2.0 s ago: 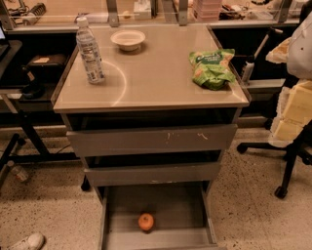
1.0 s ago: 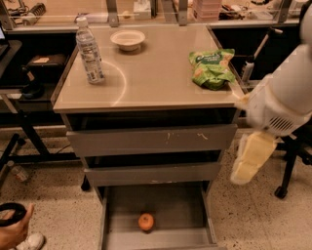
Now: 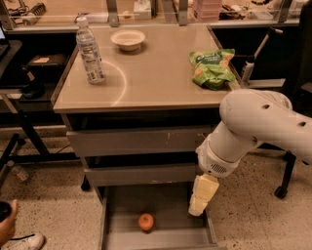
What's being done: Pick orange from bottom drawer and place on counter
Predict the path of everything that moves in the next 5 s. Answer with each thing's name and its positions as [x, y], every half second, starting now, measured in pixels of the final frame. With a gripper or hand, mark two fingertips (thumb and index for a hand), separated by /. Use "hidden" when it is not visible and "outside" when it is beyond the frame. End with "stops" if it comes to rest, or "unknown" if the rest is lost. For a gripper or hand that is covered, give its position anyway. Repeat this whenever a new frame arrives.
robot gripper: [195, 213]/[196, 151] [172, 219]/[180, 169] [156, 227]/[168, 187] [156, 227]/[168, 189] [156, 226]/[171, 192] [155, 229]/[170, 197] [155, 232]/[170, 201] [153, 233]/[166, 205] [151, 234]/[163, 206] [146, 232]/[159, 203] [140, 231]/[155, 202]
human hand: [1, 208]/[16, 201] [11, 203]/[29, 197] outside [5, 212]/[21, 204] [16, 214]/[38, 207] outside outside outside outside outside outside

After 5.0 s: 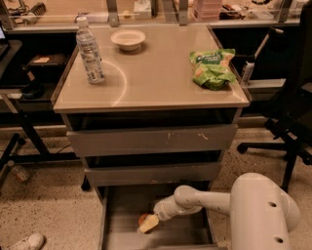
orange: [146, 222] [146, 222] [146, 222] [146, 222] [146, 222] [146, 222] [146, 222] [145, 222] [146, 221] [148, 219] [149, 214]
robot gripper: [140, 231]/[155, 202] [139, 233]/[152, 204] [137, 234]/[151, 204] [136, 232]/[150, 203] [137, 233]/[151, 206] [138, 235]/[151, 209] [138, 236]/[151, 211] [140, 232]/[149, 214] [141, 229]/[149, 214] [142, 227]/[150, 212] [142, 223]/[151, 208]
human hand: outside outside outside outside [0, 203]/[3, 197] [0, 208]/[5, 203] [0, 209]/[4, 205] outside outside outside outside

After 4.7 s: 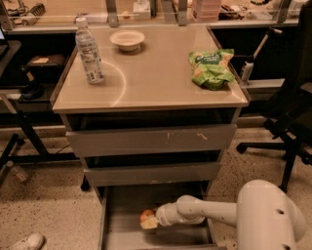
orange: [148, 218] [149, 213] [150, 208] [151, 206] [150, 201] [148, 196] [146, 193] [143, 187] [143, 182] [146, 172] [156, 151]
robot gripper: [142, 226]/[151, 211] [143, 222]/[152, 206] [143, 217]/[153, 201] [143, 216]/[153, 200] [141, 212]/[151, 195] [139, 208]/[150, 190] [137, 205]/[148, 185] [135, 201]/[145, 179] [134, 197]/[145, 173] [137, 186]/[148, 163] [146, 165]/[158, 141]

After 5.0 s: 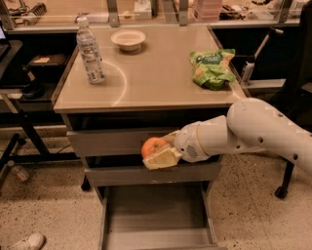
orange: [156, 151] [159, 142] [162, 132] [166, 120] [170, 113] [175, 109] [180, 96] [176, 83] [172, 73] [166, 67] [157, 68]
robot gripper: [146, 165]/[158, 141] [149, 155]/[161, 132] [153, 145]/[165, 124] [157, 131]/[169, 111] [161, 124]/[173, 104] [165, 120]/[177, 100] [170, 107]/[183, 87] [166, 93]/[179, 74] [163, 81]/[174, 64] [157, 74]/[168, 59] [149, 75]/[160, 61]

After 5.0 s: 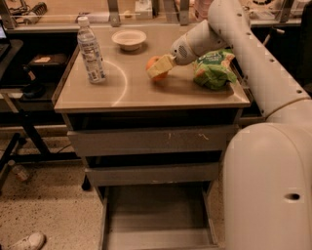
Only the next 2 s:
orange: [157, 68] [152, 69] stops
robot gripper: [149, 75]/[160, 61] [143, 76]/[154, 61] stops

